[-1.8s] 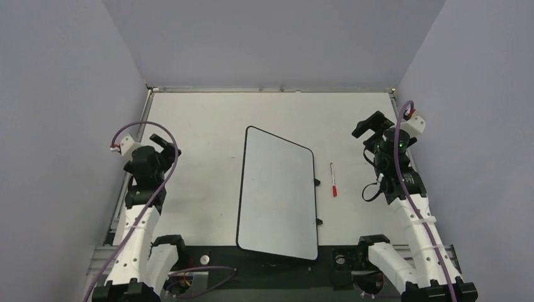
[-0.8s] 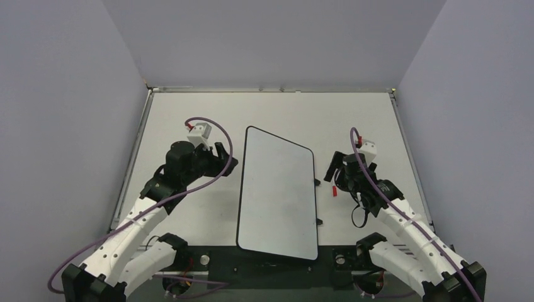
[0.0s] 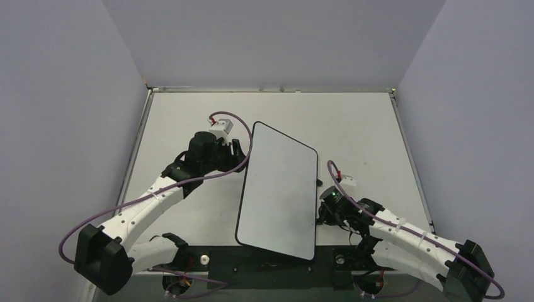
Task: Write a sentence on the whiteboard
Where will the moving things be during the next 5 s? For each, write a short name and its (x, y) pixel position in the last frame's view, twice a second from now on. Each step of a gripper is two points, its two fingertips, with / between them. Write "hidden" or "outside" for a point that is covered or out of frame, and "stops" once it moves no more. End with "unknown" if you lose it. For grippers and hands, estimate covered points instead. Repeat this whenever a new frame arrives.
black-framed whiteboard: (279, 192) (276, 192) (253, 178) (235, 165) (228, 154) (223, 150) stops
white marker pen: (333, 178) (333, 178) (333, 178) (333, 178) (333, 178) (333, 178) (333, 178) (333, 178) (333, 178) (326, 175) (316, 159)
red marker cap: hidden hidden hidden (335, 191) hidden hidden (335, 191) (335, 191) (335, 191) (324, 188) (311, 173)
robot's left gripper: (237, 159)/(249, 160) (227, 156)/(241, 157) (213, 148)/(228, 149) (194, 142)/(215, 142) (191, 142)/(212, 142) (189, 143)/(211, 144) (195, 150)/(216, 152) (201, 155)/(221, 159) (203, 155)/(223, 159) (204, 156)/(224, 161) (237, 154)/(250, 160)
robot's right gripper: (321, 215)/(330, 217) (315, 219)/(322, 220) (286, 212)/(292, 213) (259, 201)/(265, 201) (256, 189)/(261, 189) (259, 187)/(266, 186) (300, 177)/(313, 178) (335, 171)/(349, 174) (330, 174)/(337, 175) (328, 173)/(330, 173) (307, 142)/(309, 142)

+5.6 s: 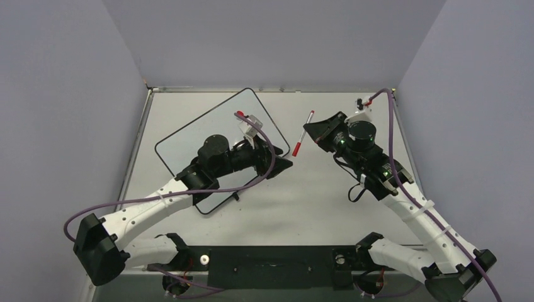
white marker pen: (304, 133) (304, 133) (305, 132) (306, 135) (293, 141) (292, 146) (296, 154) (295, 159) (293, 162) (294, 159) (296, 157)
red marker cap: (296, 149) (296, 148) (295, 146) (291, 149) (277, 152) (274, 156) (277, 156) (276, 159) (273, 160) (270, 158) (273, 155)
robot's left gripper: (283, 150)/(292, 161) (293, 143)/(302, 152) (300, 142)/(304, 146) (299, 146)/(301, 148) (280, 148)/(281, 150) (279, 156)/(279, 159) (285, 156)/(285, 159) (282, 159)/(282, 162) (280, 158)/(280, 165) (272, 157)/(273, 166) (276, 151)/(277, 163)
robot's right gripper: (305, 126)/(307, 127) (304, 127)/(305, 128) (304, 127)/(305, 128) (300, 127)/(310, 133) (290, 141)/(301, 139) (286, 150)/(293, 144) (280, 150)/(283, 147) (281, 157)/(282, 154) (279, 158)/(280, 157) (284, 153)/(285, 152) (283, 151)/(284, 150)

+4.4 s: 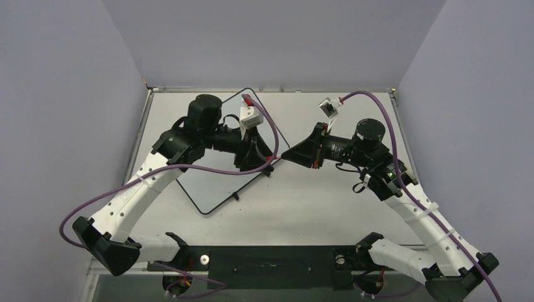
white marker pen: (294, 159) (296, 158) (299, 156) (304, 150) (330, 143) (355, 140) (363, 141) (363, 141) (357, 140) (335, 144) (328, 146)
red marker cap: (270, 159) (272, 156) (274, 154) (271, 153) (281, 165) hidden hidden (305, 189) stops
robot's left gripper: (273, 155)/(274, 167) (274, 151)/(276, 165) (279, 155)/(279, 158) (273, 155)/(274, 159) (279, 158)/(280, 161) (300, 186)/(302, 188) (305, 183)/(314, 192) (292, 169)/(304, 179) (211, 113)/(228, 116) (162, 117)/(183, 111) (194, 118)/(204, 117)
robot's right gripper: (282, 154)/(283, 153) (284, 151)/(285, 150) (284, 149)/(285, 148) (294, 146)/(295, 145) (319, 139)/(321, 139) (353, 135)/(356, 136) (356, 137)/(358, 138) (356, 137)/(358, 138) (350, 137)/(352, 137) (322, 141)/(324, 141) (318, 142)/(321, 142)

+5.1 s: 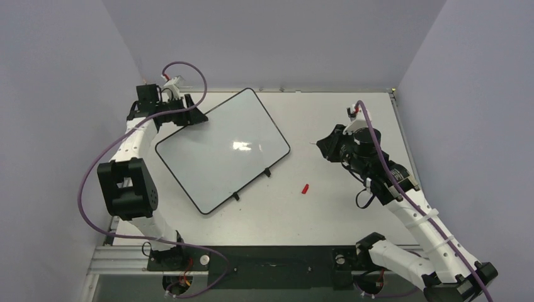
black-framed whiteboard: (223, 150) (241, 152) (265, 154) (275, 159) (275, 160) (278, 162) (281, 163) stops
white marker pen: (328, 146) (330, 146) (339, 148) (340, 152) (338, 153) (336, 153) (330, 151) (305, 163) (275, 170) (268, 168) (264, 172)
robot's left gripper: (200, 119)/(208, 118) (222, 119)/(223, 119) (254, 118)/(255, 119) (256, 122)/(259, 125) (254, 131)/(256, 134) (257, 137)/(258, 137) (263, 137)/(264, 139) stops
robot's right gripper: (318, 143)/(321, 143) (320, 143)/(323, 143) (330, 145)/(333, 145) (331, 148)/(334, 148) (329, 149)/(332, 149) (327, 149)/(330, 149) (324, 149)/(327, 149) (295, 160)/(297, 160) (265, 167)/(267, 166) (258, 164)/(260, 163) (254, 169)/(256, 168)

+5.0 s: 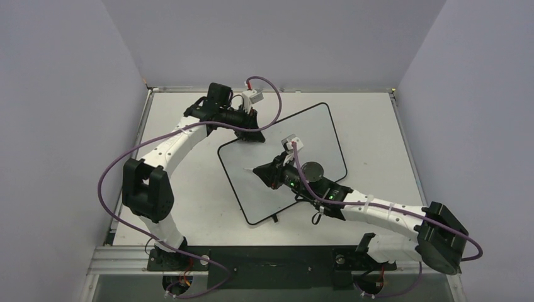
white marker pen: (264, 173) (257, 173) (254, 168) (250, 168) (250, 172) (254, 172) (256, 172) (256, 172) (256, 174) (255, 178) (250, 178)
robot's right gripper: (254, 169)/(256, 168) (245, 168)/(247, 167) (246, 163)/(248, 162) (243, 163)/(245, 162) (240, 168)/(242, 167) (245, 169)/(247, 168) (247, 168)/(250, 167) (248, 169)/(250, 168) (247, 170)/(250, 169) (247, 173)/(250, 172) (241, 178)/(243, 177)

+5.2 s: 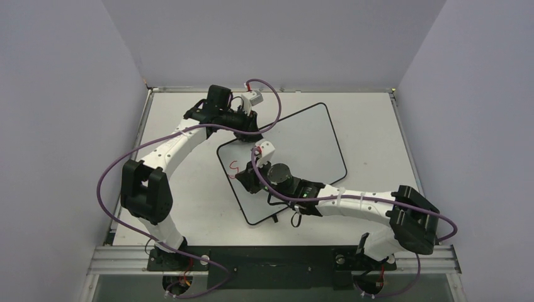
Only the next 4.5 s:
white marker pen: (246, 178) (263, 165) (264, 165) (258, 167) (259, 164) (263, 162) (263, 160) (257, 154) stops
robot's right gripper: (237, 174)/(239, 173) (254, 162)/(257, 161) (255, 163)/(257, 161) (249, 164)/(251, 163) (248, 163)/(251, 162) (257, 156)/(259, 155) (256, 160)/(258, 159) (248, 148)/(250, 147) (246, 149)/(249, 148) (248, 152)/(251, 151)

